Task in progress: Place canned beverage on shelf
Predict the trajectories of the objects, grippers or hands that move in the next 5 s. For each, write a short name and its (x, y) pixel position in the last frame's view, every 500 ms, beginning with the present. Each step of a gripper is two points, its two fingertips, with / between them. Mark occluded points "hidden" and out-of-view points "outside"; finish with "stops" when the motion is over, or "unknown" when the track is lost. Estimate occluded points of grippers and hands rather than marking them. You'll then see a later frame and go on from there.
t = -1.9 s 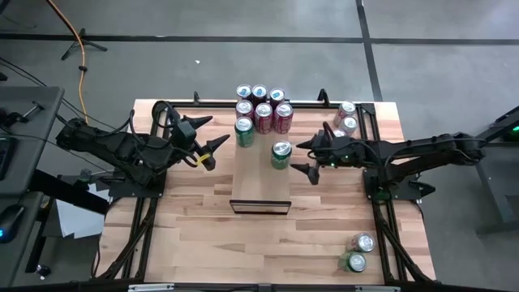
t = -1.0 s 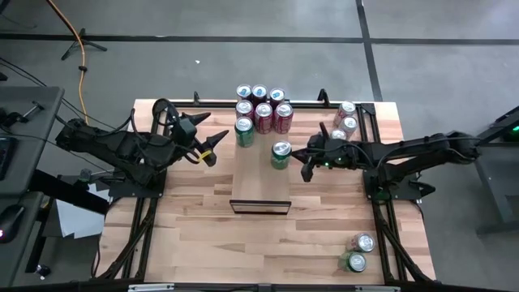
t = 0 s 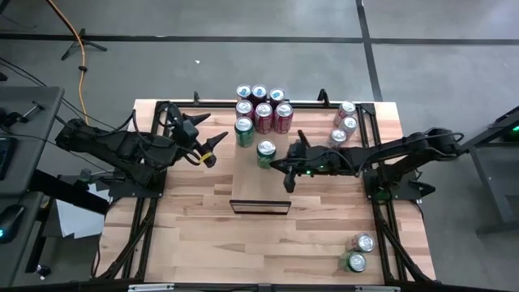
robot's left gripper: (211, 115)/(224, 129) (242, 159)/(243, 163) (261, 162)/(261, 162) (261, 155)/(261, 155) (260, 153)/(260, 153) (259, 150)/(259, 150) (258, 147)/(258, 147) (258, 142)/(258, 142) (262, 143)/(262, 143) (235, 127)/(235, 127) (218, 116)/(218, 116)
robot's right gripper: (270, 164)/(270, 164) (281, 160)/(281, 160) (278, 142)/(278, 142) (275, 143)/(275, 143) (278, 146)/(278, 146) (280, 147)/(280, 147) (281, 147)/(281, 147) (281, 146)/(281, 146) (283, 160)/(283, 160) (282, 160)/(282, 160) (272, 156)/(272, 156)

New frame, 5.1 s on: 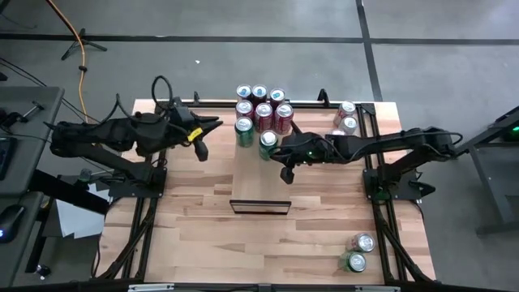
green soda can: (268, 145) (267, 138) (267, 138) (264, 134) stops
robot's left gripper: (219, 119)/(219, 119) (227, 129)/(227, 129) (217, 132)/(217, 132) (209, 125)/(209, 125) (209, 124)/(209, 124) (208, 121)/(208, 121) (208, 119)/(208, 119) (208, 125)/(208, 127) stops
robot's right gripper: (271, 156)/(271, 156) (269, 150)/(269, 150) (273, 146)/(273, 146) (268, 143)/(268, 143) (277, 143)/(277, 143) (302, 154)/(302, 154) (305, 192)/(302, 177) (329, 259)/(336, 237) (351, 281)/(374, 275) (346, 273)/(367, 268) (349, 268)/(371, 263)

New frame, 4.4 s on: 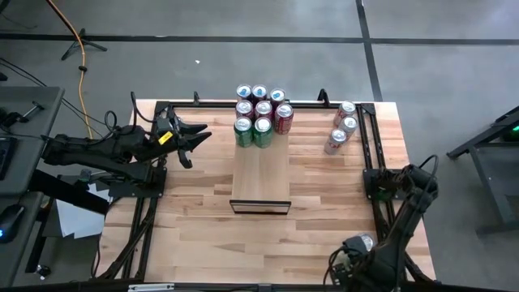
green soda can: (352, 262) (352, 262) (352, 262) (348, 266) (318, 248) (285, 197) (277, 185) (268, 174) (260, 173) (234, 136) (240, 148)
robot's left gripper: (208, 127)/(209, 130) (208, 127)/(209, 130) (208, 127)/(209, 130) (208, 126)/(209, 130) (210, 130)/(211, 136) (230, 159)/(225, 174) (261, 163)/(262, 179) (268, 169)/(266, 184) (264, 169)/(262, 179) (230, 133)/(233, 143) (242, 143)/(246, 151)
robot's right gripper: (346, 274)/(368, 269) (350, 268)/(371, 263) (345, 265)/(366, 261) (345, 270)/(362, 265) (314, 252)/(326, 240) (289, 194)/(297, 180) (281, 180)/(280, 162) (275, 177)/(272, 159) (269, 176)/(265, 156) (289, 170)/(291, 147) (261, 157)/(266, 142)

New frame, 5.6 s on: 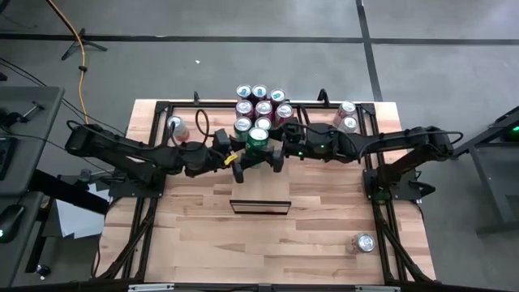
green soda can: (257, 148) (259, 147) (264, 146) (271, 143) (277, 141) (282, 138) stops
robot's left gripper: (257, 143)/(261, 152) (259, 143)/(263, 153) (259, 142)/(265, 158) (222, 124)/(227, 142) (202, 109)/(204, 126) (202, 108)/(206, 124) (202, 107)/(205, 123) (202, 107)/(205, 123) (201, 107)/(204, 123) (203, 111)/(207, 128) (203, 110)/(208, 127)
robot's right gripper: (251, 147)/(259, 132) (249, 145)/(256, 131) (250, 144)/(255, 132) (278, 149)/(285, 136) (278, 148)/(285, 136) (273, 138)/(281, 126) (272, 141)/(280, 127) (270, 140)/(281, 123) (277, 135)/(287, 115) (299, 161)/(300, 160) (288, 153)/(288, 153)

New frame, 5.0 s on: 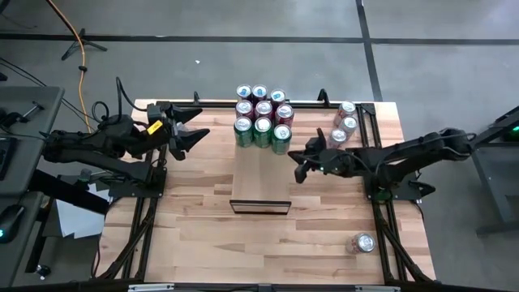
silver Diet Coke can: (335, 142) (335, 142) hidden hidden hidden hidden (335, 142) (335, 142) (335, 142) (335, 141) (330, 127)
robot's left gripper: (203, 110)/(208, 127) (203, 110)/(207, 127) (203, 109)/(207, 126) (204, 115)/(209, 134) (205, 128)/(205, 128) (206, 129)/(206, 129) (206, 129)/(206, 129) (205, 129)/(205, 129) (205, 129)/(205, 129) (206, 129)/(206, 129) (210, 124)/(212, 129)
robot's right gripper: (288, 153)/(288, 153) (286, 145)/(286, 145) (289, 140)/(289, 140) (298, 134)/(298, 134) (297, 135)/(297, 135) (303, 126)/(308, 119) (335, 124)/(355, 121) (331, 129)/(348, 137) (331, 135)/(349, 142) (332, 138)/(346, 140) (330, 124)/(345, 122)

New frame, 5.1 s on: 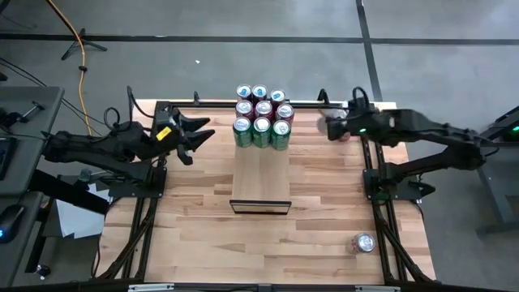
silver Diet Coke can: (329, 124) (277, 141) (256, 164) (256, 164) (251, 158) (241, 160) (231, 171) (234, 175) (237, 178) (264, 178) (294, 177)
robot's left gripper: (211, 120)/(213, 128) (237, 131)/(238, 151) (252, 156)/(249, 177) (255, 160)/(253, 176) (253, 157)/(251, 169) (236, 156)/(234, 166) (237, 181)/(229, 186) (243, 181)/(235, 187) (246, 181)/(238, 186) (247, 164)/(235, 170) (233, 137)/(232, 149)
robot's right gripper: (327, 119)/(341, 115) (279, 150)/(282, 133) (258, 171)/(257, 151) (258, 173)/(256, 153) (257, 170)/(255, 148) (270, 159)/(270, 136) (253, 169)/(247, 146) (241, 178)/(230, 158) (243, 183)/(233, 166) (260, 179)/(250, 163) (296, 185)/(292, 168)

